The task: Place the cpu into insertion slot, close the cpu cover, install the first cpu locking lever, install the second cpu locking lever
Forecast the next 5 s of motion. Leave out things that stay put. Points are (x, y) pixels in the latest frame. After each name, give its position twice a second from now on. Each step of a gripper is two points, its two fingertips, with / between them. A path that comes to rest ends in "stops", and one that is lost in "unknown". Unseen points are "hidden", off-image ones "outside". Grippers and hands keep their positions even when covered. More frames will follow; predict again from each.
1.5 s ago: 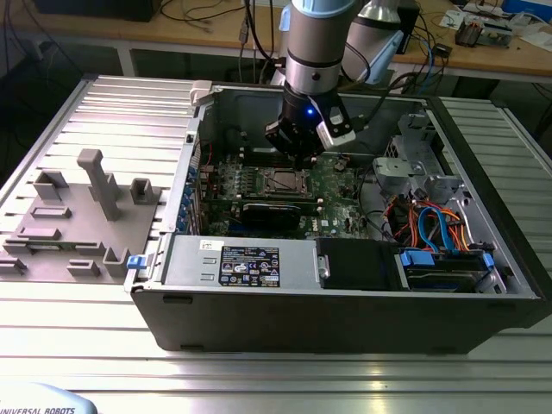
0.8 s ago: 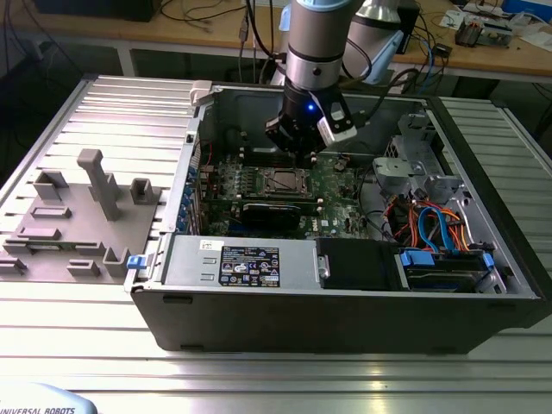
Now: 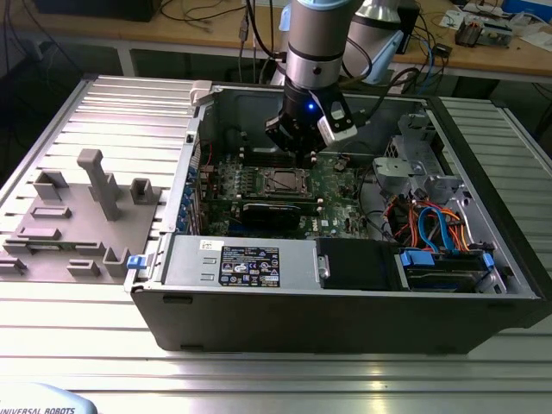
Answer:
metal cpu locking lever: (299, 184) (299, 184) (299, 184) (298, 184) (297, 185) (295, 185) (289, 191) stops
gripper: (298, 165)/(298, 165) (298, 165)/(298, 165) (298, 170)/(298, 170) (299, 176)/(299, 176) (298, 180)/(298, 180) (295, 183)/(295, 183) (286, 186)/(285, 186) (278, 189)/(278, 189) (276, 191)/(276, 191) stops

